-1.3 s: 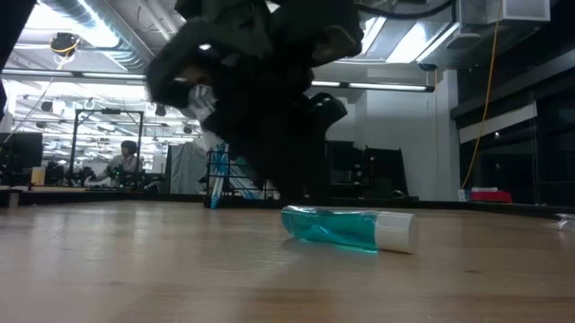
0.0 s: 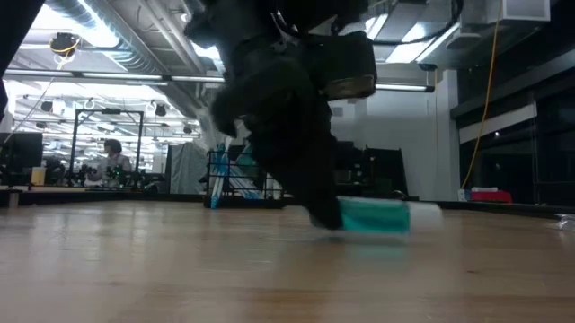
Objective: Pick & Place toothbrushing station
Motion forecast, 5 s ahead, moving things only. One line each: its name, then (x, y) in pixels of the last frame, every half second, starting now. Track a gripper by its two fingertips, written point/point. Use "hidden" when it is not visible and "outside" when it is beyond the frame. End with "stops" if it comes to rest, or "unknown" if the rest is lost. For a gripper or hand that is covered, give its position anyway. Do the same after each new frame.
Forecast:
teal mouthwash bottle with white cap: (376, 216) (320, 175) (264, 133) (242, 117) (244, 115) (245, 115) (248, 157) (250, 185) stops
robot's left gripper: (336, 224)/(333, 226) (261, 118)/(267, 124) (227, 106)/(231, 109) (220, 115)/(223, 118) (225, 113)/(228, 116) (225, 112)/(229, 116) (229, 110)/(233, 115) (221, 70)/(228, 74) (191, 8)/outside (203, 9)/outside (189, 67)/(193, 61)
robot's right gripper: outside outside outside outside outside outside outside outside outside outside (520, 5)/(504, 16)

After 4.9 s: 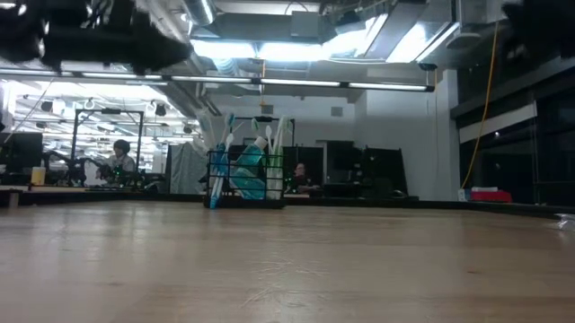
robot's left gripper: (193, 53)/(197, 46) (183, 99)/(186, 94) (169, 151)/(176, 143) (164, 136)/(168, 127) (164, 73)/(159, 56) stops
robot's right gripper: outside (536, 25)/(517, 35) (555, 15)/(532, 30) (554, 9)/(537, 30) (483, 48)/(475, 63) (455, 67)/(451, 80) stops

